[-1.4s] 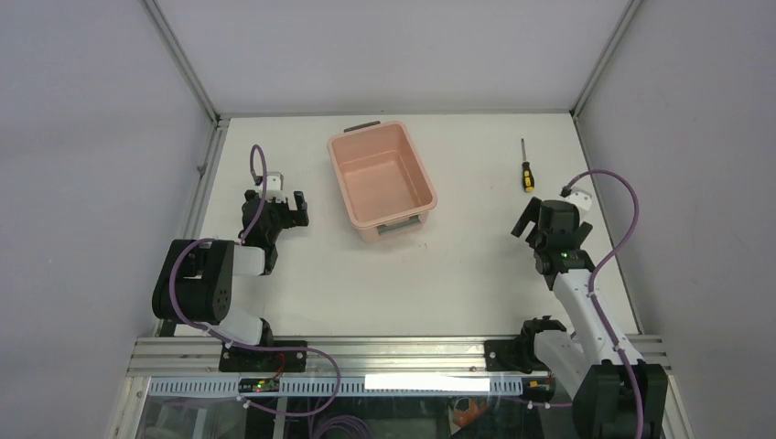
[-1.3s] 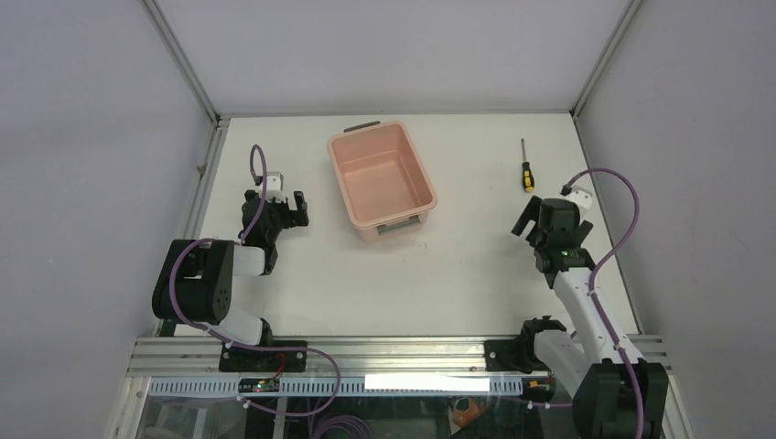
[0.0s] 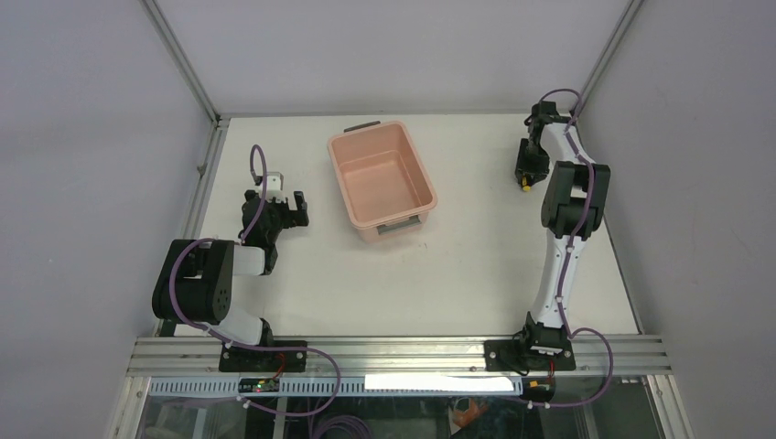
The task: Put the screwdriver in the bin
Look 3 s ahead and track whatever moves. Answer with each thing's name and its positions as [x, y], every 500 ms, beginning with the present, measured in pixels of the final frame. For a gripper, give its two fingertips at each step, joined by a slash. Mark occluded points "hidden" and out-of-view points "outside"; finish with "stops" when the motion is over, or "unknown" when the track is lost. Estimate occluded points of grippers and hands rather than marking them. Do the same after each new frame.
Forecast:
black and yellow screwdriver: [526, 167] [530, 154] [428, 136] [388, 177] [380, 193] [370, 196] [371, 196]
right gripper: [518, 181]/[535, 183] [523, 170]/[534, 172] [427, 162]/[440, 160] [387, 199]/[399, 196] [372, 205]/[398, 201] [397, 157]/[438, 150] [527, 143]/[570, 150]

